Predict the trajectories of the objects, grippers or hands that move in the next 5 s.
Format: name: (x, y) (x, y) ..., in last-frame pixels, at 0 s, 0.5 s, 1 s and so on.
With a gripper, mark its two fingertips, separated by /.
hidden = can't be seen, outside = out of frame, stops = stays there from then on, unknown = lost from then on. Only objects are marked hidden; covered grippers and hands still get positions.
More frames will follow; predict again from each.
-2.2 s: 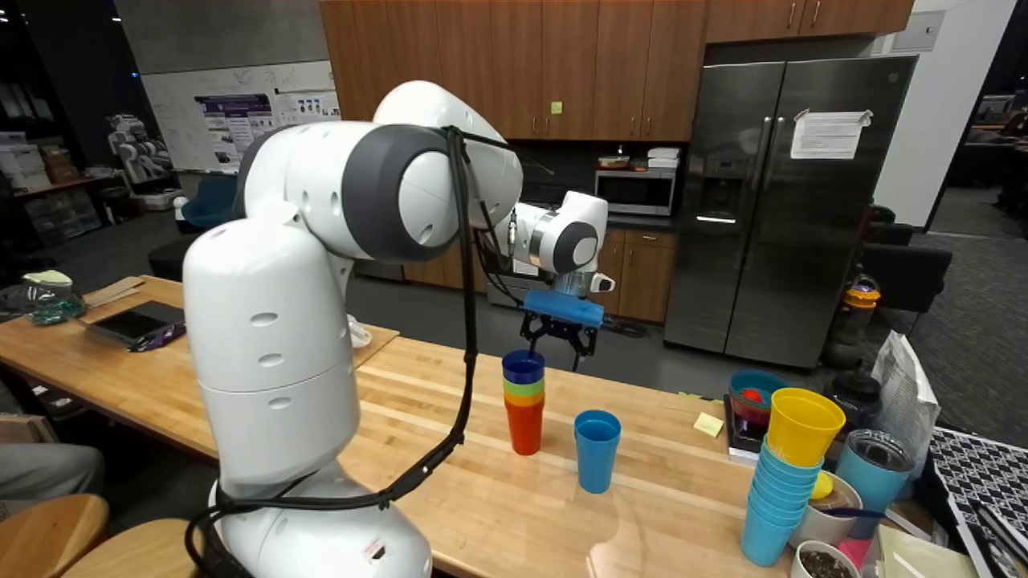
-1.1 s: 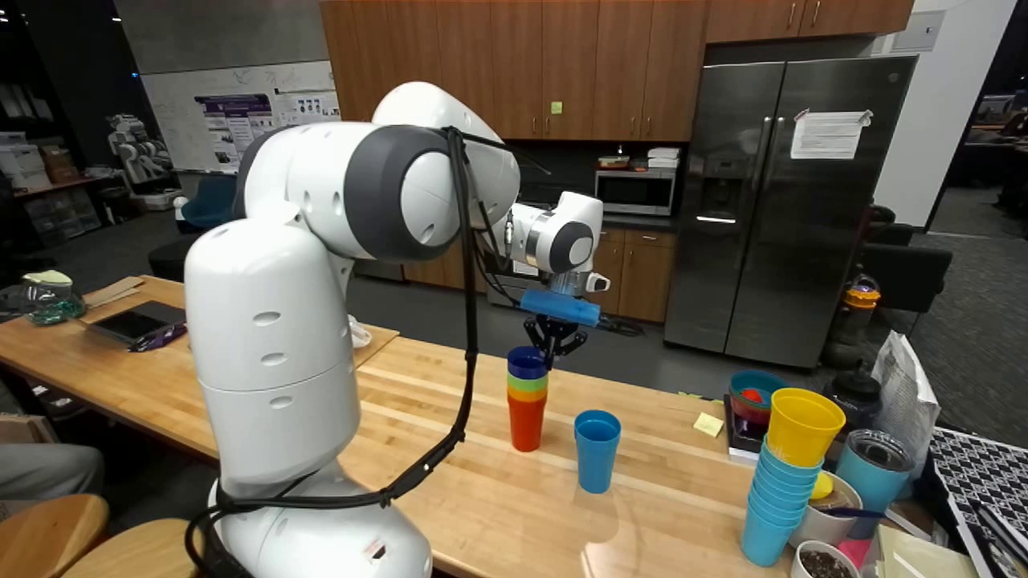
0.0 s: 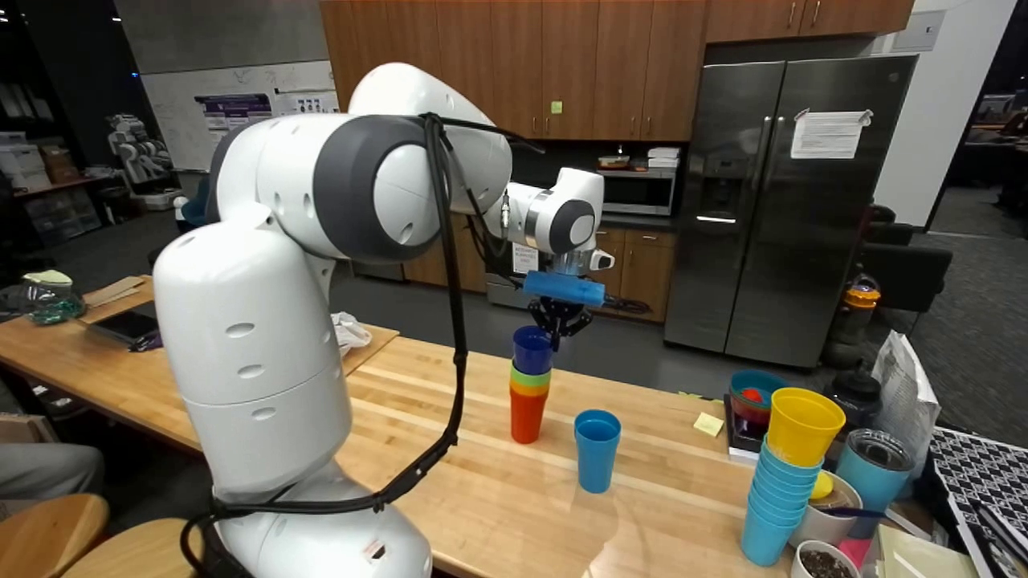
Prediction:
dark blue cup: (532, 364) (541, 350) (549, 338) (556, 328) (562, 318) (567, 336) (569, 350) (579, 359) (587, 356) (592, 354) (601, 358)
gripper: (556, 350)/(554, 349) (565, 336)/(563, 335) (571, 319)/(570, 319) (573, 300)/(571, 299) (585, 306)/(583, 305) (590, 326)/(588, 325) (594, 341)/(592, 340) (605, 354)/(603, 353) (614, 347)/(612, 346) (619, 348)/(617, 347) (630, 355)/(628, 354)

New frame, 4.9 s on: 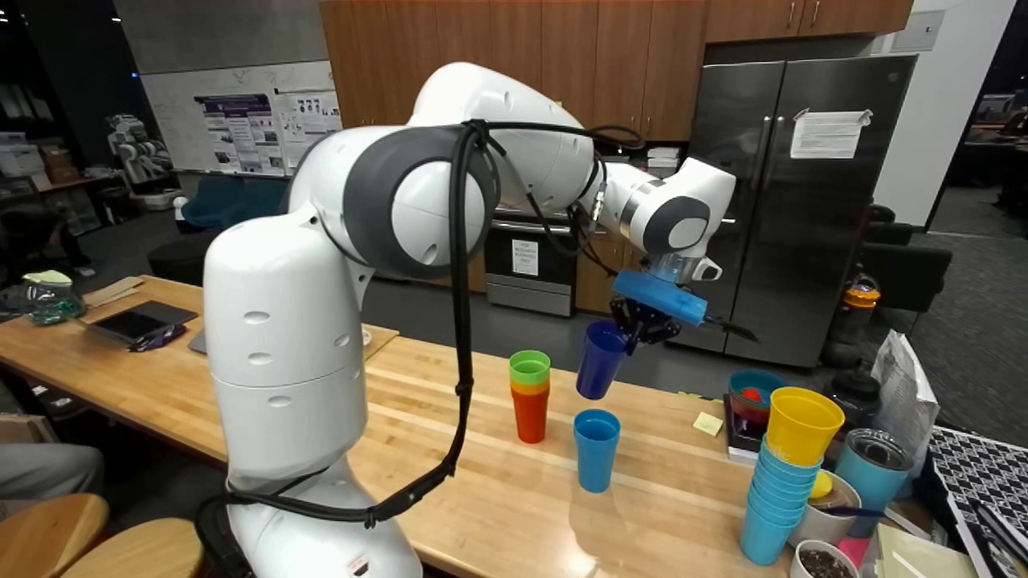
dark blue cup: (601, 358) (605, 361) (611, 364) (626, 372) (639, 382) (646, 389) (652, 389) (652, 392) (652, 395) stops
gripper: (629, 354)/(627, 353) (633, 356)/(632, 355) (635, 357)/(633, 356) (656, 364)/(654, 363) (665, 371)/(663, 370) (672, 376)/(670, 375) (677, 376)/(675, 375) (679, 375)/(677, 374) (676, 382)/(674, 381) (671, 387)/(669, 386) (680, 390)/(662, 383)

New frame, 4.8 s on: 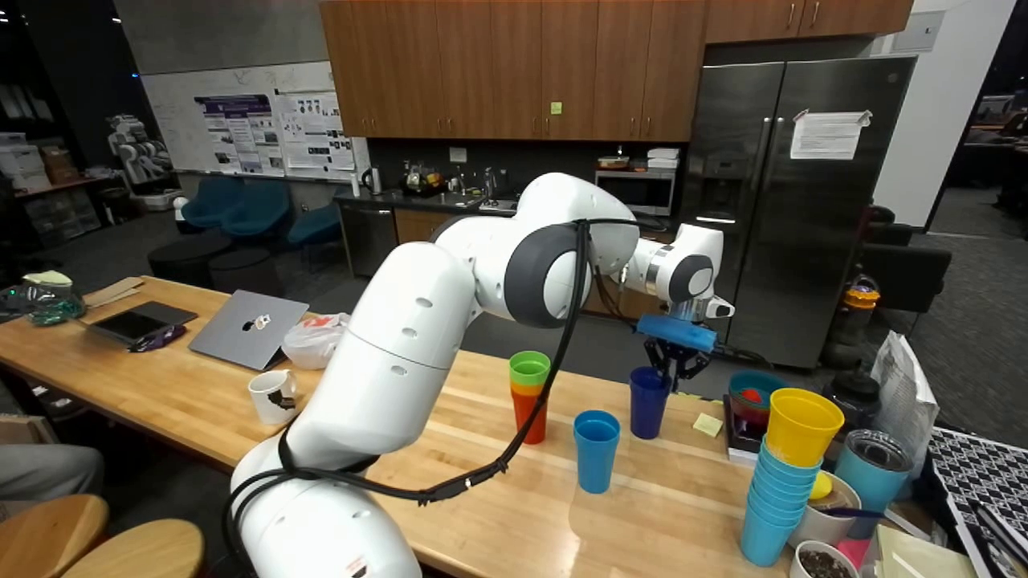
gripper: (674, 389)/(665, 386) (697, 376)/(666, 365) (717, 314)/(671, 303) (678, 288)/(634, 280) (651, 286)/(609, 279) (644, 288)/(602, 282) (644, 288)/(602, 281) (644, 288)/(602, 282) (632, 286)/(591, 281) (622, 295)/(582, 294) (609, 300)/(569, 301)

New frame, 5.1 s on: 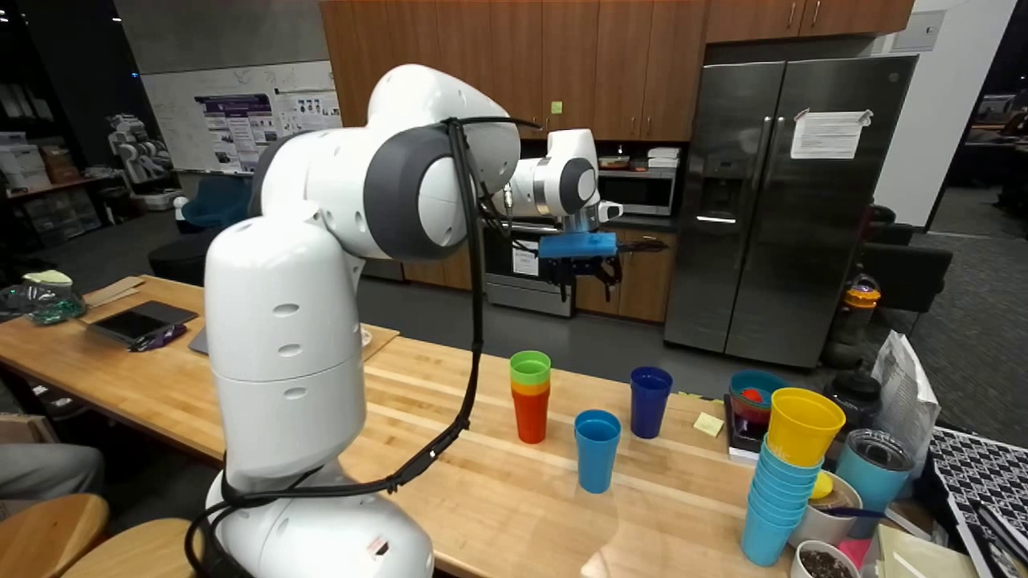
gripper: (607, 301)/(566, 301) (588, 309)/(548, 309) (582, 325)/(543, 325) (580, 335)/(540, 335) (578, 343)/(538, 342) (575, 353)/(535, 351) (569, 354)/(530, 352) (567, 361)/(528, 358) (565, 369)/(527, 365) (564, 373)/(528, 370) (553, 376)/(540, 375)

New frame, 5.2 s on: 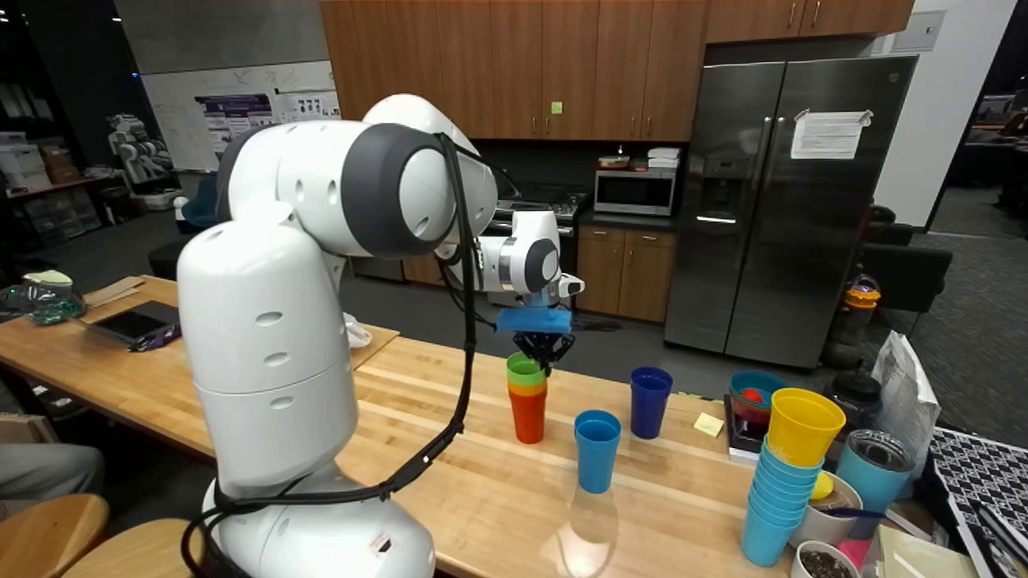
green cup: (527, 387) (538, 374) (550, 357) (566, 334) (572, 306) (562, 283) (548, 283) (528, 281) (516, 287) (516, 299) (518, 310)
orange cup: (527, 398) (540, 396) (552, 394) stops
red cup: (528, 411) (541, 409) (551, 407) stops
gripper: (549, 374)/(545, 374) (557, 359)/(555, 359) (568, 343)/(566, 342) (587, 317)/(586, 317) (593, 284)/(591, 285) (576, 262)/(574, 262) (565, 266)/(563, 266) (546, 264)/(544, 264) (535, 275)/(534, 275) (539, 284)/(537, 284) (541, 294)/(539, 294)

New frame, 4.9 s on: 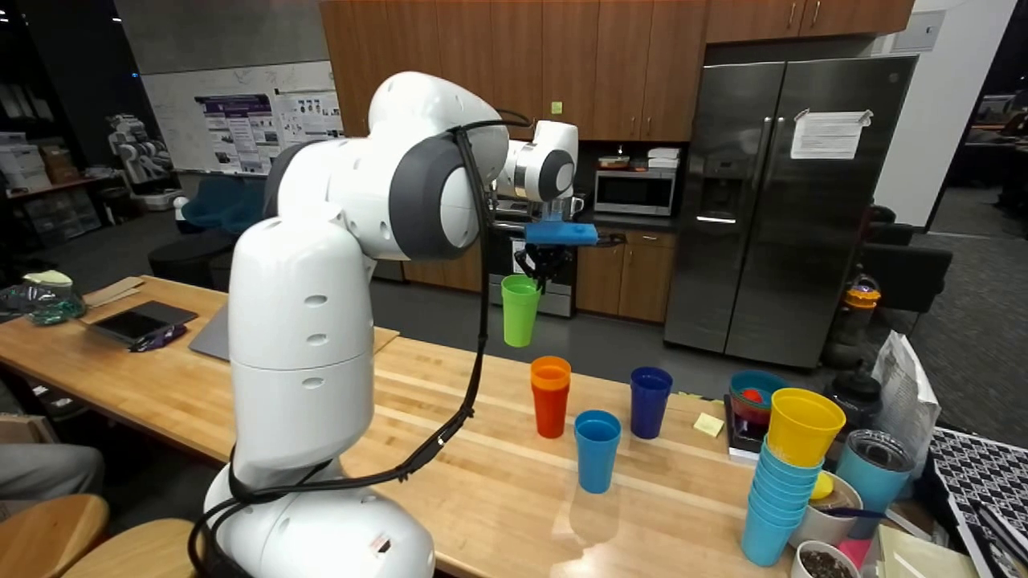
green cup: (519, 310) (516, 311) (514, 316) (514, 324) (515, 334) (516, 343) (517, 349) (519, 354) (520, 360) (528, 356) (530, 355)
gripper: (541, 293)/(540, 293) (537, 294)/(535, 294) (534, 298)/(532, 298) (535, 310)/(533, 310) (534, 314)/(533, 314) (533, 323)/(532, 323) (535, 333)/(534, 333) (536, 337)/(534, 337) (539, 338)/(538, 338) (546, 336)/(545, 336) (550, 335)/(543, 336)

